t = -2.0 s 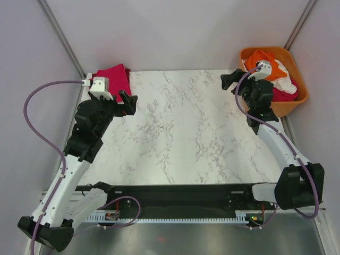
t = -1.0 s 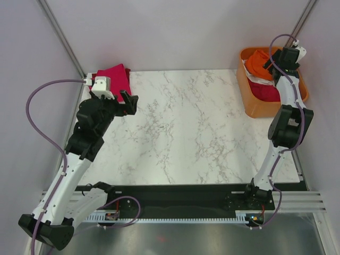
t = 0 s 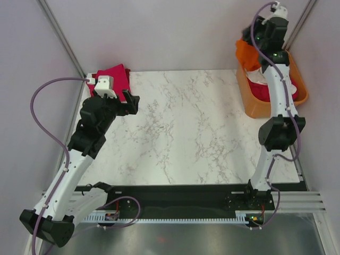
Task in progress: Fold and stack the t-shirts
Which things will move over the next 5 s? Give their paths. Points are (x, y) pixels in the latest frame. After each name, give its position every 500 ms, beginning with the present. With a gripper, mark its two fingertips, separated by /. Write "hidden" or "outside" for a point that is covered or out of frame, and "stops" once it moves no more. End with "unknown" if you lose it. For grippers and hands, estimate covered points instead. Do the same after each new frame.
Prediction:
orange t-shirt: (252, 55) (187, 113) (187, 113) (187, 113) (186, 111) (186, 114) (194, 154) (197, 150) (198, 152) (196, 145) (174, 65)
robot's left gripper: (119, 96)/(138, 96) (119, 93)/(138, 94) (153, 112)/(167, 114) (140, 107)/(158, 107) (129, 114)/(147, 115) (129, 113)/(147, 114) (129, 112)/(147, 112) (164, 122)/(180, 123) (175, 125)/(182, 124) (172, 96)/(172, 96) (110, 61)/(110, 61)
robot's right gripper: (244, 30)/(251, 32) (256, 25)/(276, 32) (201, 118)/(209, 119) (180, 124)/(190, 122) (188, 124)/(188, 124) (194, 62)/(194, 62) (226, 124)/(226, 124) (232, 107)/(232, 107) (230, 117)/(230, 117) (228, 96)/(228, 96) (247, 81)/(248, 81)

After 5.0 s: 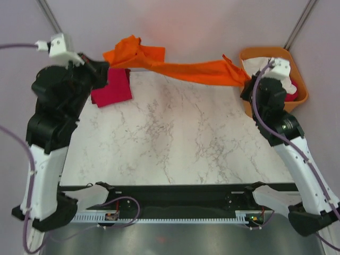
orange t-shirt: (174, 65) (189, 106) (189, 107) (189, 107) (189, 107) (190, 106) (187, 108) (176, 115) (176, 121) (180, 126) (180, 126)
robot's left gripper: (110, 62)/(110, 62) (114, 159)/(129, 150) (135, 142)/(150, 134) (149, 136)/(161, 131) (152, 143)/(162, 139) (147, 131)/(147, 131) (143, 132)/(143, 132) (125, 135)/(125, 135) (135, 158)/(135, 158) (129, 167)/(143, 156) (128, 162)/(142, 152)
robot's right gripper: (247, 81)/(248, 81) (227, 120)/(246, 126) (214, 119)/(232, 123) (224, 126)/(239, 132) (222, 128)/(236, 133) (220, 143)/(231, 148) (220, 149)/(224, 151) (229, 143)/(229, 143) (235, 141)/(235, 141) (229, 134)/(244, 144) (219, 98)/(228, 103)

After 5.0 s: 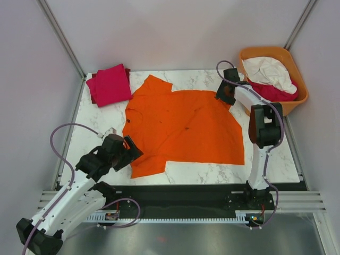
robot's left gripper: (128, 162)/(142, 153) (127, 162)/(142, 154) (127, 162)/(142, 154) (127, 161)/(142, 153) (126, 159)/(142, 151) (126, 158)/(141, 150) (129, 172)/(143, 165) (136, 173)/(140, 171) (140, 167)/(140, 167) stops
robot's right gripper: (219, 99)/(228, 103) (227, 96)/(236, 99) (226, 95)/(235, 98) (228, 106)/(233, 107) (227, 92)/(237, 93) (223, 86)/(239, 86) (215, 103)/(233, 105) (215, 112)/(233, 114) (233, 141)/(246, 152) (242, 154)/(249, 163) (244, 154)/(247, 158)

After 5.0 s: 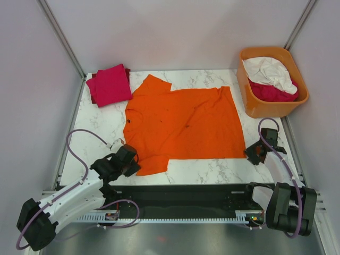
orange t-shirt: (182, 125) (182, 125) (182, 124) (181, 123) (182, 120) (182, 115) stops
robot's left gripper: (139, 167)/(139, 167) (140, 167)/(140, 167) (138, 163)/(138, 163) (132, 162)/(132, 162) (137, 138)/(137, 138) (142, 118)/(142, 118) (130, 108)/(144, 102) (119, 110)/(130, 104) (130, 139)/(137, 134) (131, 140)/(137, 135) (129, 141)/(136, 136)
robot's right gripper: (244, 154)/(247, 158) (241, 152)/(245, 157) (243, 152)/(243, 152) (247, 149)/(247, 149) (246, 133)/(246, 133) (237, 116)/(237, 116) (230, 106)/(243, 116) (184, 102)/(199, 104) (166, 130)/(170, 130) (156, 135)/(159, 134) (153, 130)/(157, 129)

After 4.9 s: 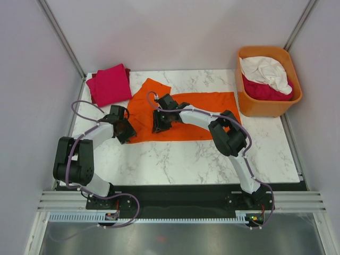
robot's right gripper: (153, 132)/(157, 131) (164, 101)/(168, 101) (151, 130)/(158, 126) (154, 130)/(163, 123) (153, 134)/(160, 127) (157, 132)/(157, 132) (156, 122)/(156, 122) (162, 115)/(162, 115) (160, 113)/(173, 106) (145, 118)/(145, 118) (146, 122)/(146, 122)

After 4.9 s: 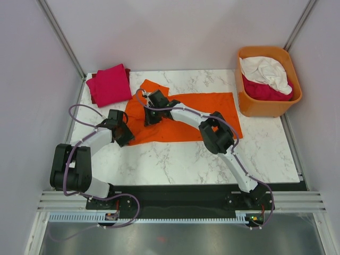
orange t-shirt: (181, 115) (180, 116) (179, 116) (179, 116) (179, 116) (179, 116) (179, 116) (179, 116) (179, 123) (180, 130) (182, 134)
robot's left gripper: (128, 143)/(134, 139) (128, 144)/(133, 140) (126, 151)/(131, 147) (121, 153)/(134, 143) (120, 151)/(131, 143) (121, 145)/(128, 139) (125, 141)/(125, 141) (125, 140)/(125, 140) (125, 145)/(125, 145) (124, 154)/(124, 154) (118, 147)/(130, 135)
robot's right gripper: (146, 125)/(146, 125) (151, 100)/(154, 100) (184, 104)/(199, 104) (226, 132)/(242, 138) (226, 130)/(240, 137) (226, 133)/(238, 139) (233, 132)/(242, 139) (238, 138)/(238, 138) (239, 141)/(239, 141) (243, 147)/(243, 147) (243, 131)/(256, 144)

